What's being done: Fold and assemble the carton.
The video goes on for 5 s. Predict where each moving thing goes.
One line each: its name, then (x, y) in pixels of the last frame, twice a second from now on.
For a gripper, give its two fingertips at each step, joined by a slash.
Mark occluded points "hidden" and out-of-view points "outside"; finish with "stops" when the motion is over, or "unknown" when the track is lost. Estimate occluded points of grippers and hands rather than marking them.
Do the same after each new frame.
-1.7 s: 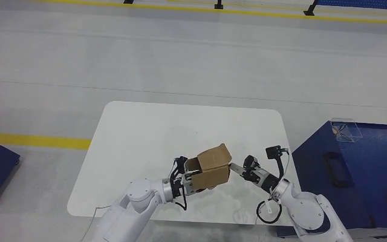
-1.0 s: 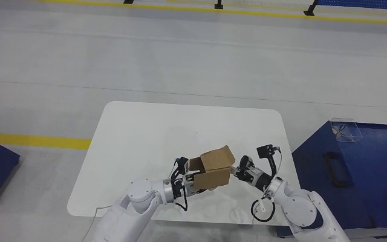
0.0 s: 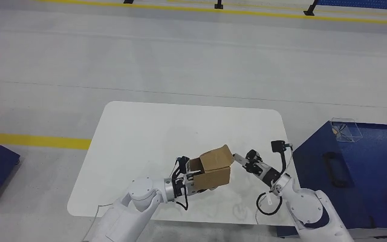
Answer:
brown cardboard carton: (211, 169) (208, 169) (204, 170) (201, 170) (196, 174) stops
robot's left gripper: (220, 177)/(220, 177) (220, 177)/(220, 176) (228, 173)/(228, 172) (213, 180)/(213, 180) (206, 184)/(206, 183) (224, 184)/(200, 157) (219, 186)/(203, 149) (199, 191)/(204, 155) (181, 204)/(201, 177) (180, 192)/(199, 164) (172, 200)/(196, 177)
robot's right gripper: (233, 156)/(247, 154) (266, 139)/(271, 142) (266, 139)/(271, 142) (266, 139)/(271, 142) (266, 139)/(271, 142) (266, 139)/(271, 142) (266, 139)/(271, 142) (240, 140)/(259, 143) (212, 154)/(240, 150) (203, 163)/(230, 155) (198, 165)/(225, 157)

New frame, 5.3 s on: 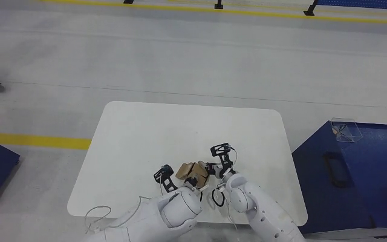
brown cardboard carton: (195, 175) (195, 175) (195, 176) (195, 176) (194, 176) (194, 175) (193, 174) (195, 174) (199, 175) (203, 176) (203, 176)
robot's left gripper: (173, 195)/(198, 173) (176, 179)/(199, 155) (181, 184)/(196, 156) (182, 180)/(186, 153) (179, 185)/(168, 161) (182, 178)/(168, 157) (179, 171)/(163, 153) (183, 164)/(165, 149) (192, 167)/(180, 152) (188, 166)/(178, 149) (189, 171)/(183, 152)
robot's right gripper: (198, 163)/(225, 155) (198, 150)/(225, 146) (200, 152)/(227, 148) (200, 151)/(227, 148) (193, 163)/(222, 154) (192, 165)/(222, 156) (192, 166)/(221, 157) (195, 162)/(225, 154) (214, 152)/(243, 148) (219, 169)/(247, 160) (207, 169)/(235, 159)

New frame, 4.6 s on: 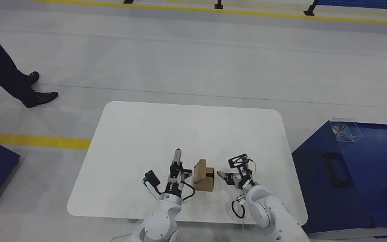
robot's left gripper: (187, 167)/(178, 149) (188, 171)/(183, 152) (187, 169)/(184, 149) (171, 178)/(191, 162) (183, 182)/(202, 168) (189, 180)/(203, 166) (195, 180)/(205, 169) (195, 181)/(205, 171) (194, 182)/(205, 172) (193, 182)/(205, 171) (184, 175)/(205, 162)
robot's right gripper: (216, 173)/(244, 162) (207, 167)/(234, 157) (208, 162)/(236, 154) (212, 163)/(241, 155) (212, 163)/(241, 155) (210, 163)/(239, 155) (210, 164)/(239, 156) (209, 165)/(237, 157) (210, 165)/(238, 157) (208, 168)/(236, 159) (212, 162)/(240, 155)

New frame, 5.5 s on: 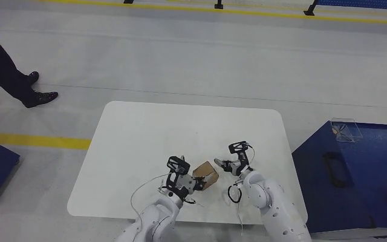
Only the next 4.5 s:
robot's left gripper: (185, 157)/(215, 174) (187, 169)/(211, 195) (191, 166)/(210, 185) (193, 164)/(208, 171) (190, 177)/(202, 169) (183, 159)/(215, 174) (207, 171)/(208, 172) (207, 172)/(208, 172) (206, 169)/(206, 169) (194, 159)/(210, 164)
robot's right gripper: (213, 160)/(239, 154) (201, 163)/(225, 152) (204, 161)/(230, 152) (227, 143)/(252, 144) (230, 143)/(256, 144) stops

